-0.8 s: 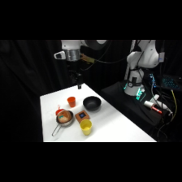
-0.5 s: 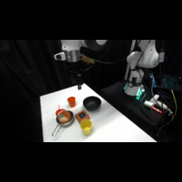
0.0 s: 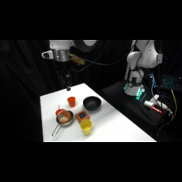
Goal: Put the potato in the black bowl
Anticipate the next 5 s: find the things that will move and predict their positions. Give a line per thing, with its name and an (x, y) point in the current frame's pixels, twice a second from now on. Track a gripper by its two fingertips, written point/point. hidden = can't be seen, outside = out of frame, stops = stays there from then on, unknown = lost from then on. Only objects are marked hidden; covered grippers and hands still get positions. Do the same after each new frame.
brown potato plush with red hat: (63, 116) (63, 116) (63, 116) (64, 116) (64, 116) (64, 115) (64, 111) (71, 105) (82, 101) (86, 98) (87, 97)
gripper: (64, 84)/(69, 90) (56, 91)/(60, 99) (58, 102)/(61, 110) (62, 110)/(65, 118) (63, 112)/(65, 117) (64, 113)/(65, 114) (63, 108)/(64, 109) (70, 103)/(71, 104) (82, 99)/(83, 100) (88, 95)/(88, 95) (87, 95)/(88, 96)

